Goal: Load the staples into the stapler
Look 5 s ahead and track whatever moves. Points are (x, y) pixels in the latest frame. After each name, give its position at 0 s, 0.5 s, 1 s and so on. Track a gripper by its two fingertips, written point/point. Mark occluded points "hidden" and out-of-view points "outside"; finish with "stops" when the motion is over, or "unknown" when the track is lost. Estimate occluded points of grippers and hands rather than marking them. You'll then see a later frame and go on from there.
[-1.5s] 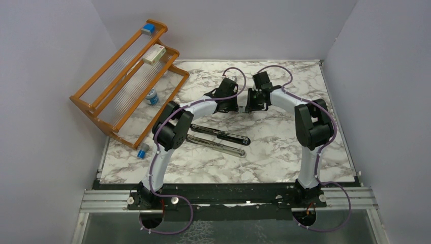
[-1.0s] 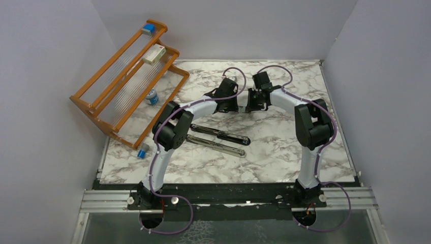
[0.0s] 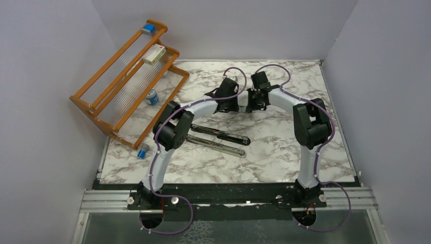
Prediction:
silver staple strip: (245, 110) (246, 110) (247, 109) (251, 113) (256, 119) (255, 121) stops
robot's left gripper: (236, 109)/(237, 109) (236, 109)/(237, 109) (236, 109)/(237, 108) (235, 107)/(238, 107) (231, 97)/(236, 97) (225, 99)/(230, 100) stops
robot's right gripper: (249, 110)/(250, 110) (249, 106)/(250, 107) (250, 106)/(251, 106) (253, 112)/(255, 112) (257, 118)/(259, 118) (260, 120)/(265, 120) (257, 121)/(263, 121) (259, 122)/(264, 122) (257, 122)/(262, 122) stops

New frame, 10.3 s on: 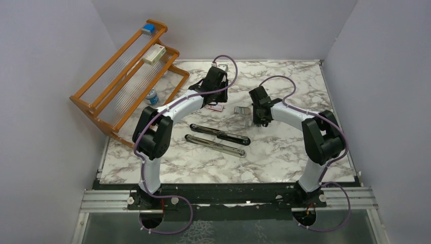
silver staple strip: hidden hidden hidden hidden hidden hidden (203, 164) hidden hidden (193, 159) (193, 159)
robot's left gripper: (222, 97)/(227, 98) (221, 97)/(225, 97) (216, 91)/(221, 91) (199, 81)/(207, 81) (159, 101)/(174, 99) (155, 110)/(173, 109) (154, 115)/(171, 114) (154, 117)/(172, 116) (154, 116)/(172, 115) (155, 116)/(174, 115) (157, 116)/(176, 115)
robot's right gripper: (258, 123)/(259, 123) (259, 122)/(261, 121) (253, 129)/(254, 129) (235, 142)/(237, 140) (216, 163)/(217, 161) (204, 166)/(205, 161) (206, 163)/(207, 161) (195, 161)/(195, 159) (198, 161)/(200, 154) (248, 116)/(256, 114) (257, 124)/(265, 123)

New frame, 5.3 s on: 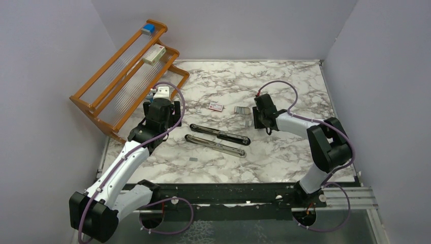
silver staple strip: hidden hidden hidden (246, 102) (247, 110) (248, 117) (249, 118) (249, 119) (250, 119) (249, 120) (247, 121)
robot's left gripper: (157, 115)/(176, 115) (158, 115)/(176, 115) (167, 114)/(185, 114) (192, 88)/(206, 100) (230, 105)/(231, 129) (244, 107)/(244, 127) (249, 114)/(249, 126) (250, 112)/(250, 124) (251, 115)/(251, 121) (251, 116)/(251, 119) (240, 118)/(240, 121)
robot's right gripper: (257, 124)/(263, 123) (260, 124)/(261, 124) (258, 114)/(260, 114) (246, 102)/(247, 100) (248, 113)/(248, 110) (251, 120)/(251, 117) (251, 120)/(251, 117) (251, 122)/(251, 119) (251, 121)/(250, 118) (251, 124)/(250, 115) (265, 116)/(269, 104)

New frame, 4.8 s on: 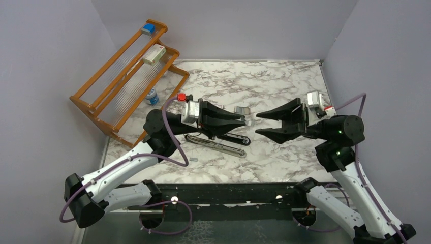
silver staple strip: (247, 121) hidden hidden hidden hidden hidden hidden hidden hidden (195, 153) (195, 153)
robot's left gripper: (245, 118)/(245, 121) (229, 132)/(229, 134) (209, 153)/(209, 155) (198, 153)/(198, 155) (198, 146)/(198, 148) (199, 148)/(199, 150) (199, 151)/(199, 153) (199, 153)/(199, 155) (200, 150)/(200, 155) (207, 125)/(208, 131) (202, 104)/(210, 108)
robot's right gripper: (257, 128)/(257, 114) (269, 105)/(276, 98) (269, 106)/(276, 100) (268, 109)/(274, 104) (268, 111)/(275, 106) (267, 111)/(274, 106) (267, 112)/(274, 107) (267, 112)/(274, 107) (267, 112)/(274, 107) (262, 111)/(270, 109) (259, 123)/(268, 123)

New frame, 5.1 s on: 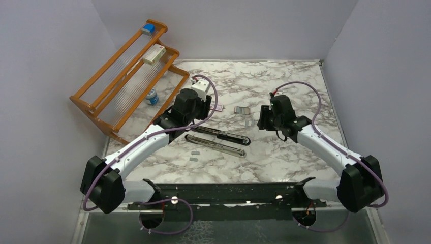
silver staple strip: (253, 123) hidden hidden hidden hidden hidden (250, 106) (249, 119) (249, 130) stops
robot's left gripper: (200, 104)/(209, 107) (187, 104)/(202, 106) (187, 103)/(201, 106) (187, 104)/(201, 107) (187, 105)/(201, 107) (186, 105)/(200, 108) (191, 102)/(207, 106) (207, 96)/(218, 112) (236, 119)/(237, 141) (250, 123)/(249, 141) (252, 129)/(252, 140)
robot's right gripper: (259, 124)/(267, 124) (252, 123)/(260, 123) (251, 122)/(257, 122) (251, 122)/(255, 122) (252, 123)/(255, 123) (254, 124)/(255, 124) (251, 109)/(252, 108) (249, 115)/(250, 114) (251, 131)/(251, 130) stops

